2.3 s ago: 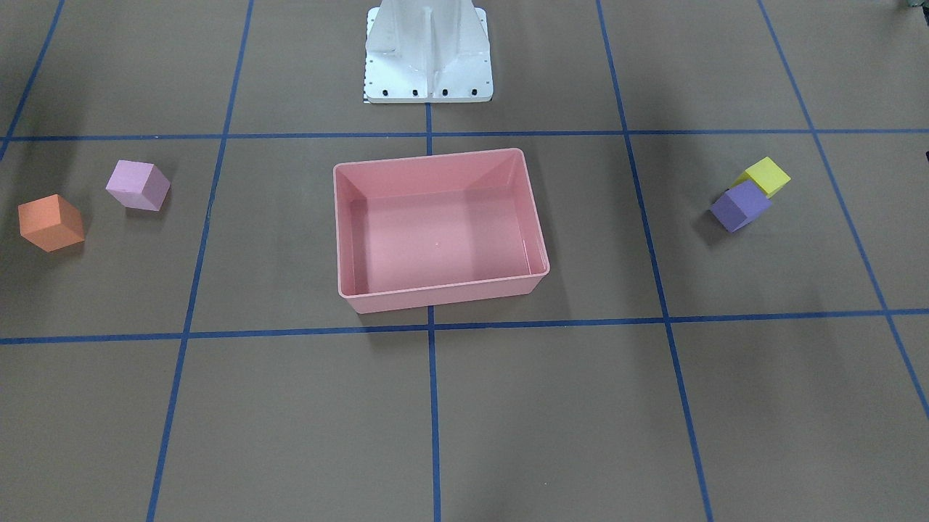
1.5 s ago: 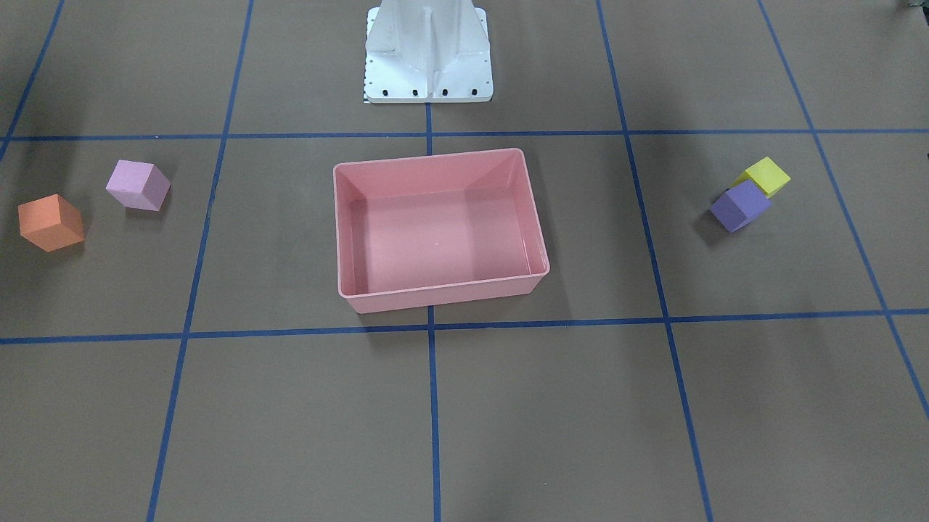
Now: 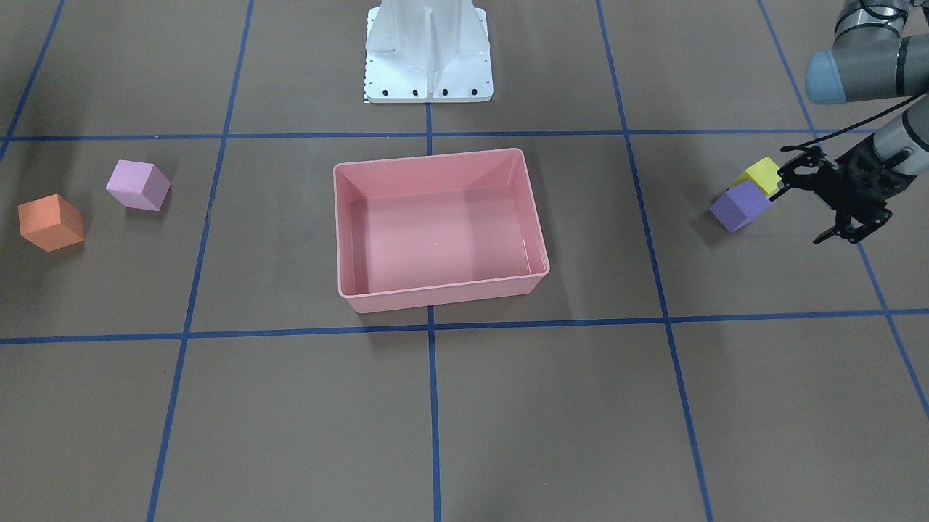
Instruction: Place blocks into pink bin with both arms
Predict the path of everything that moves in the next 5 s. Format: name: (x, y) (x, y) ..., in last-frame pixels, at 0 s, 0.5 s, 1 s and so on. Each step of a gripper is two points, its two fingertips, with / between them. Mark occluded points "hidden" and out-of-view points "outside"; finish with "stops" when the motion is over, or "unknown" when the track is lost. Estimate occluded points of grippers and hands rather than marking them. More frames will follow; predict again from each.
purple block: (740, 206) (740, 206) (740, 206) (740, 206) (740, 206) (739, 206) (731, 204) (710, 202) (650, 199) (594, 200) (544, 209)
robot's left gripper: (817, 240)/(777, 201) (795, 227)/(761, 188) (775, 219)/(741, 182) (771, 217)/(737, 182) (765, 218)/(732, 183) (760, 220)/(728, 188) (754, 221)/(725, 191) (731, 213)/(710, 190) (683, 210)/(658, 187) (573, 199)/(546, 176) (491, 195)/(454, 176)

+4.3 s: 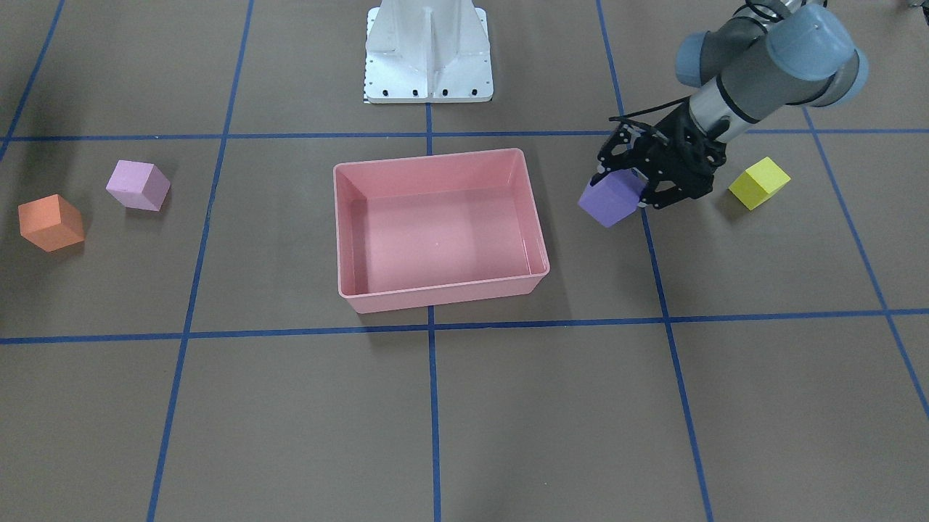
purple block: (613, 197) (563, 206) (513, 214) (464, 222) stops
light pink block: (138, 186) (138, 186) (138, 186) (138, 186) (138, 186) (138, 186) (138, 186) (138, 186) (154, 195) (171, 204) (205, 208)
robot's left gripper: (622, 207)/(595, 184) (512, 197)/(482, 178) (492, 188)/(443, 167) (618, 199)/(568, 178) (829, 220)/(774, 195) (915, 229)/(856, 202) (918, 229)/(859, 202) (918, 229)/(859, 201) (917, 229)/(858, 202) (918, 225)/(859, 200) (915, 214)/(858, 195)
robot's right gripper: outside outside outside (50, 208)/outside (120, 199)/(60, 199) (152, 190)/(99, 189) (152, 181)/(100, 178) (164, 184)/(114, 177) (167, 189)/(119, 182) (167, 193)/(132, 191) (237, 213)/(199, 209)

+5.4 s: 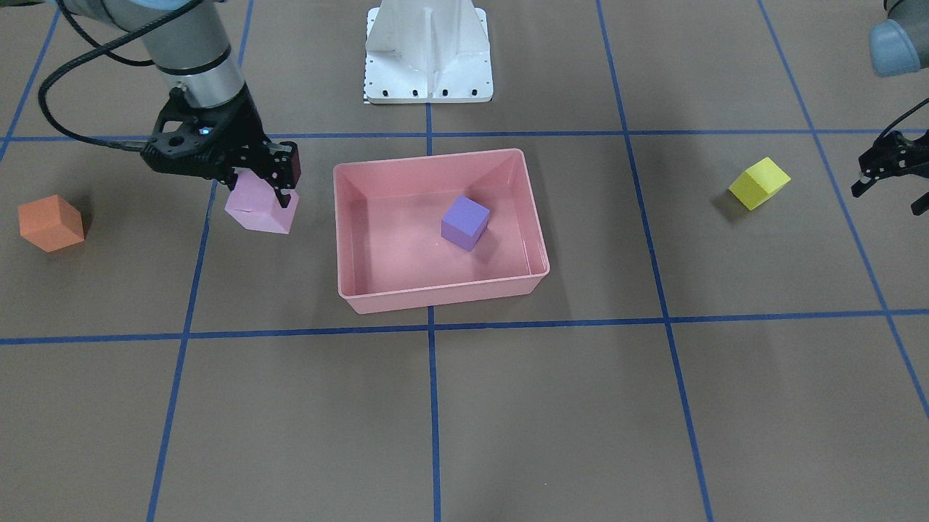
light pink block: (261, 203) (356, 218) (414, 228) stops
yellow block: (759, 183) (759, 183) (759, 183) (759, 183) (759, 183) (759, 183) (758, 183) (755, 183) (753, 183) (720, 177) (658, 189)
robot's left gripper: (911, 209)/(856, 193) (869, 206)/(818, 192) (841, 198)/(793, 189) (835, 184)/(788, 174) (827, 170)/(790, 176) (796, 168)/(765, 181) (783, 172)/(751, 185) (778, 182)/(746, 195) (763, 187)/(740, 195) (735, 176)/(711, 183) (655, 185)/(626, 192)
robot's right gripper: (323, 202)/(283, 199) (405, 195)/(356, 192) (405, 195)/(344, 193) (347, 213)/(281, 216) (281, 228)/(210, 234) (182, 243)/(104, 255) (145, 245)/(66, 260) (144, 245)/(65, 260) (142, 246)/(63, 260) (127, 245)/(49, 260) (67, 243)/outside

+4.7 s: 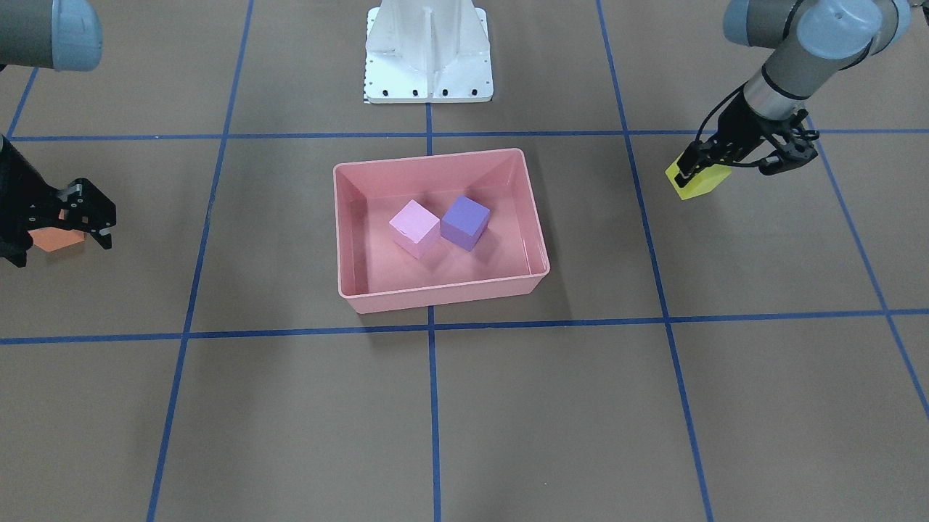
yellow block: (698, 173) (628, 201) (558, 230) (509, 249) stops
orange block: (51, 222) (51, 222) (51, 222) (51, 222) (51, 222) (51, 222) (51, 222) (53, 223) (78, 226) (173, 231) (269, 237)
robot's left gripper: (706, 178)/(679, 184) (614, 185)/(583, 193) (540, 213)/(505, 226) (540, 206)/(489, 222) (625, 176)/(569, 178) (711, 182)/(652, 175) (732, 182)/(673, 174) stops
robot's right gripper: (106, 245)/(27, 262) (45, 241)/outside (26, 244)/outside (13, 238)/outside (0, 226)/outside (41, 220)/outside (63, 221)/(7, 236) (74, 218)/(19, 233) (83, 227)/(47, 238) (136, 253)/(94, 262) (269, 243)/(227, 247)

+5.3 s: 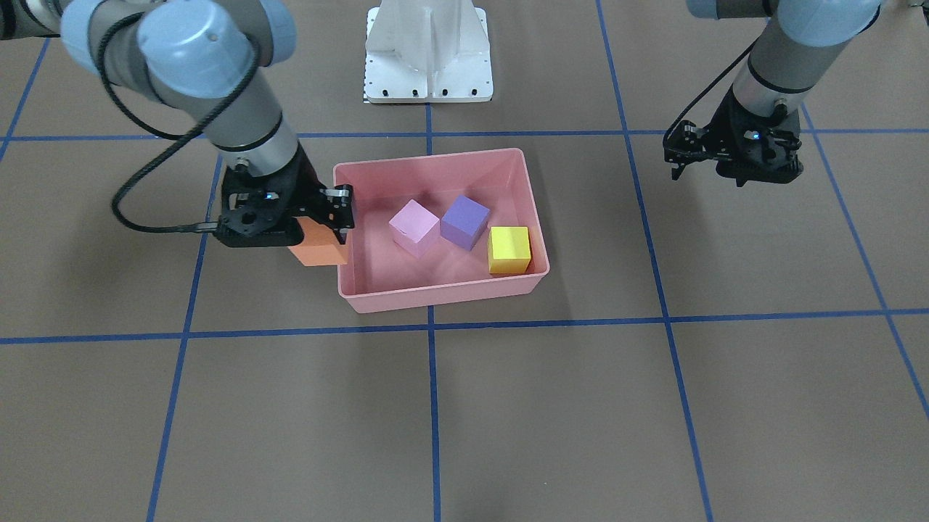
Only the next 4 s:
orange block: (318, 239) (344, 248) (369, 257) (380, 261) stops
robot's left gripper: (737, 183)/(678, 175) (738, 183)/(679, 177) (786, 187)/(724, 182) outside/(868, 179) outside outside stops
robot's right gripper: (340, 241)/(300, 242) (398, 229)/(340, 229) (249, 279)/(181, 286) outside outside outside stops

